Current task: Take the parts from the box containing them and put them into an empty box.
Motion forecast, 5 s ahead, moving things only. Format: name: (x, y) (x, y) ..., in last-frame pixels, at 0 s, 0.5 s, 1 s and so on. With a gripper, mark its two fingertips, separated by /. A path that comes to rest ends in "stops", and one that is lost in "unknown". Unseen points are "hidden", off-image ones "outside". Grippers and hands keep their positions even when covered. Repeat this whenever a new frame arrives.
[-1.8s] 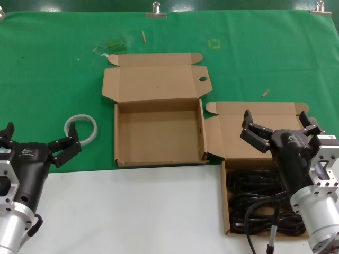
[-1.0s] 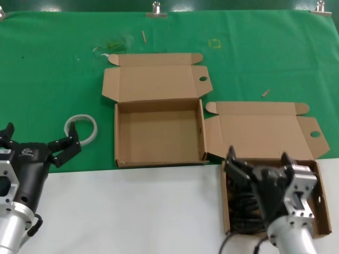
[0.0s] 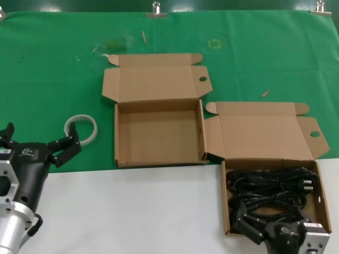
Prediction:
bundled black power cable: (268, 201) (268, 201) (268, 201) (268, 201) (268, 201) (268, 201) (268, 201) (268, 201) (267, 199) (267, 196) (268, 190)
robot's right gripper: (243, 204)/(294, 208) (252, 208)/(305, 216) (273, 198)/(325, 205) (254, 215)/(307, 224) (258, 215)/(312, 224) (266, 219)/(322, 224) (273, 220)/(329, 218) (272, 213)/(326, 205) (263, 202)/(315, 193) (264, 202)/(310, 194) (270, 197)/(300, 193)

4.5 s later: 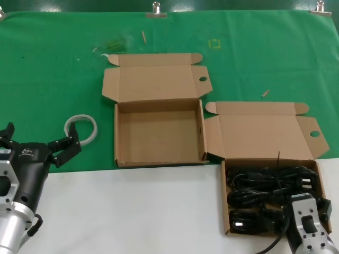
bundled black power cable: (266, 197) (268, 190) (269, 183) (276, 180) (279, 170) (263, 131) (190, 102) (140, 89) (148, 97) (156, 105) (148, 131)
robot's right gripper: (264, 202)/(310, 194) (270, 197)/(300, 193) (276, 195)/(292, 193) (285, 192)/(289, 191) (286, 188)/(291, 187) (273, 147)/(278, 146) (201, 106)/(205, 104) (132, 111)/(136, 108) (159, 120)/(163, 118) (170, 121)/(174, 119) (165, 123)/(174, 118)

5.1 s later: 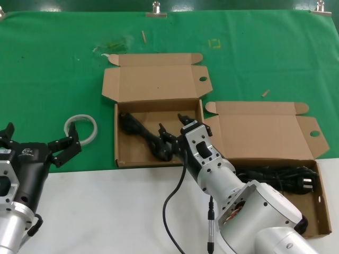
robot's right gripper: (166, 124)/(177, 118) (212, 133)/(241, 126) (224, 140)/(267, 133) (232, 130)/(284, 126) (241, 121)/(295, 120) (248, 115)/(302, 115) (251, 112)/(305, 114) stops

